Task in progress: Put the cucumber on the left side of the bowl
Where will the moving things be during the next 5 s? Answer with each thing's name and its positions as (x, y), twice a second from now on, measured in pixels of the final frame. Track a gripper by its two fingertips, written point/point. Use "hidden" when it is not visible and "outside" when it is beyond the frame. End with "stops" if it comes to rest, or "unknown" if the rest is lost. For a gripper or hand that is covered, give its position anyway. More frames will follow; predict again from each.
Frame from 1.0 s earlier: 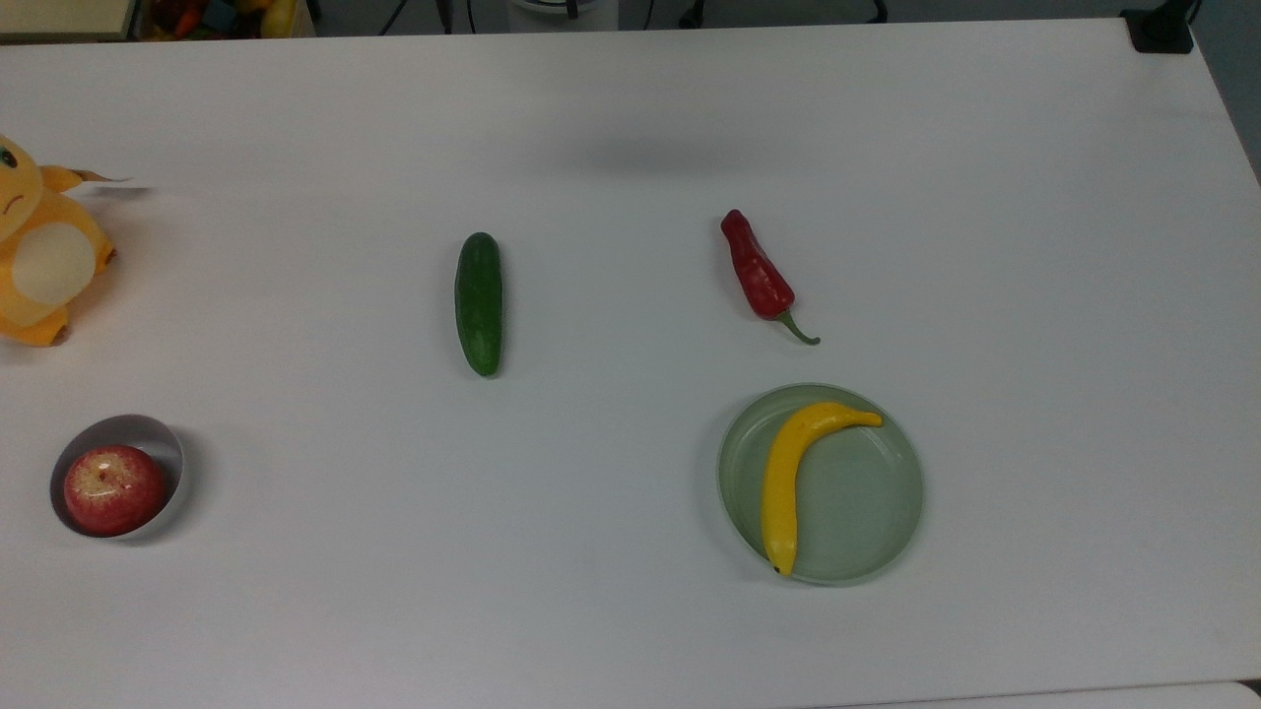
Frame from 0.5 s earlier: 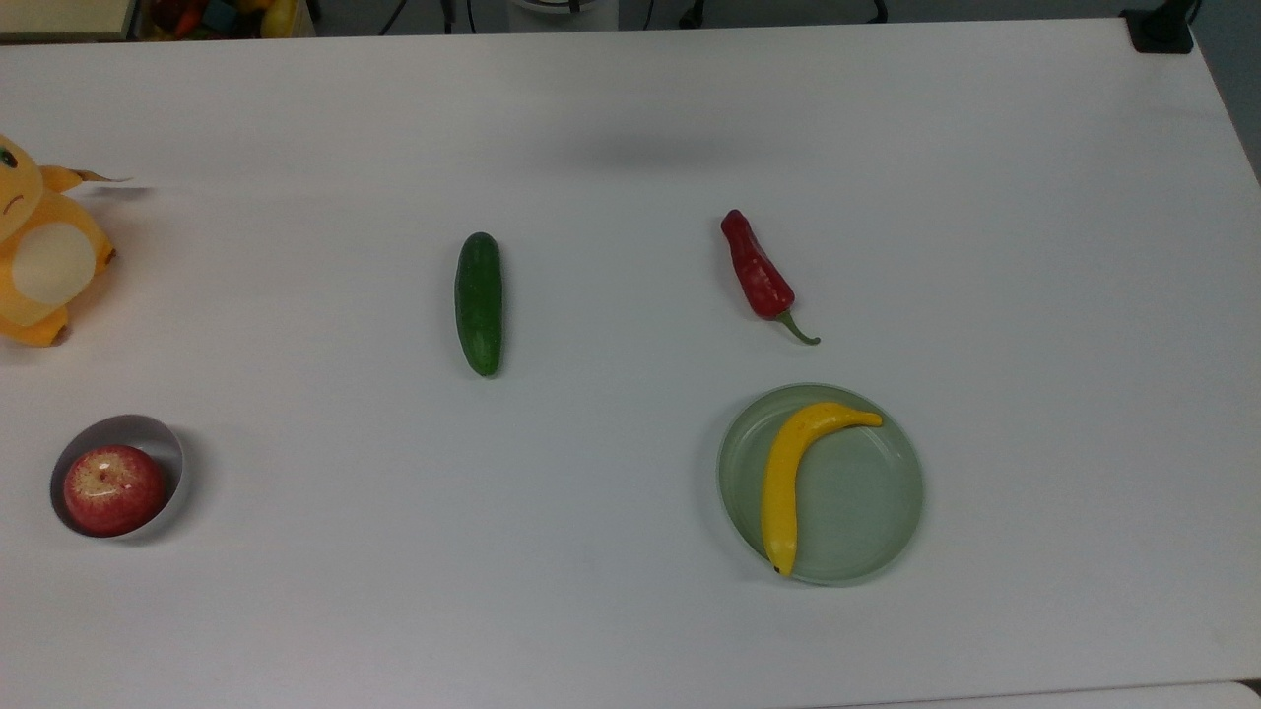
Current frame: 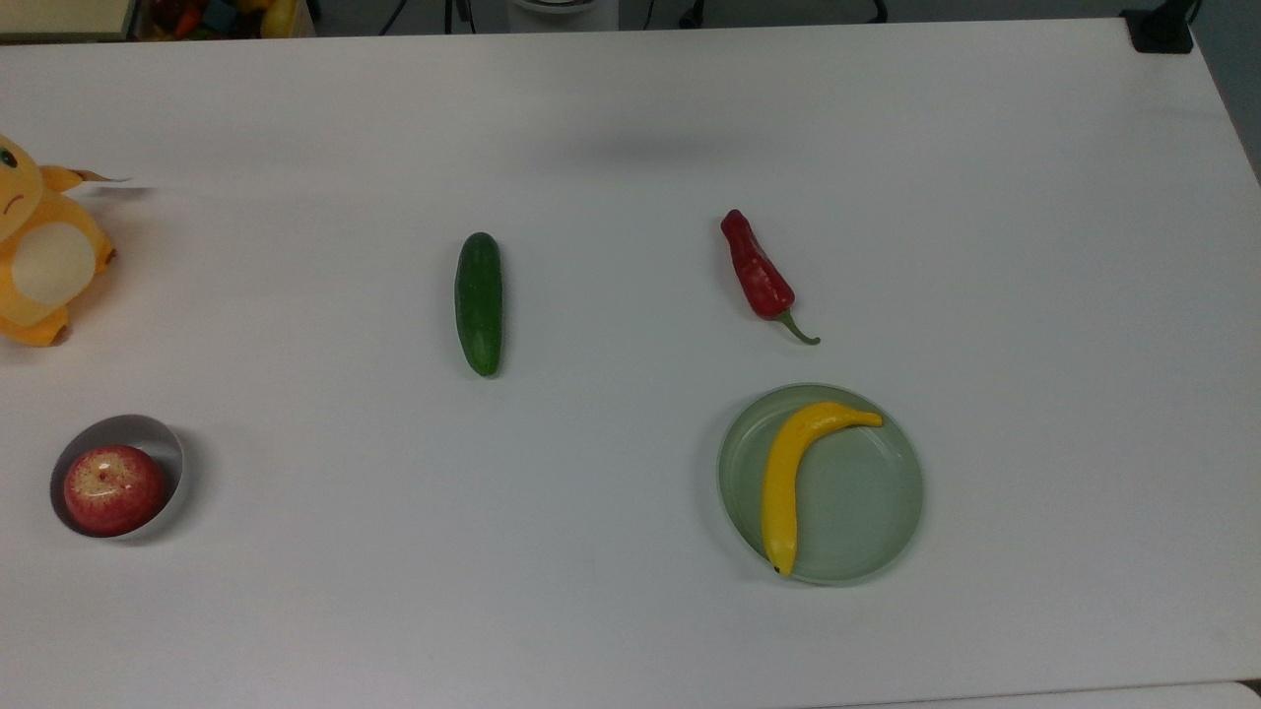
green cucumber: (479, 305) (479, 305) (479, 305) (479, 305) (477, 306) (461, 309) (403, 328) (311, 371) (272, 426) (268, 438) (274, 449)
gripper: (470, 15)/outside (484, 53)/(582, 22) (448, 175)/(541, 150) (428, 260)/(516, 240) (419, 294)/(500, 278) (441, 300)/(485, 293) (382, 319)/(430, 317) (280, 366)/(331, 367) (245, 427)/(295, 430) (243, 429)/(294, 431) (218, 422)/(313, 426)

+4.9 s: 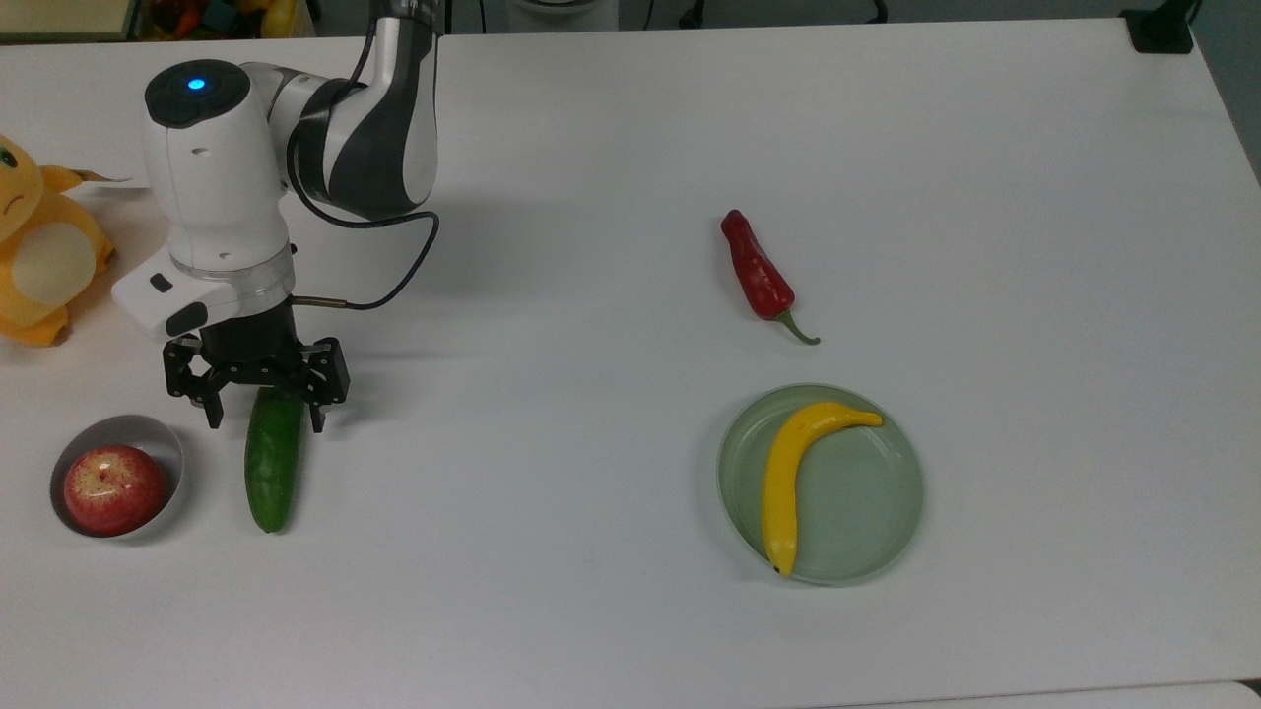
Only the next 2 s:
gripper: (223, 422)/(315, 426) (200, 400)/(300, 405) (267, 191)/(370, 206) outside outside

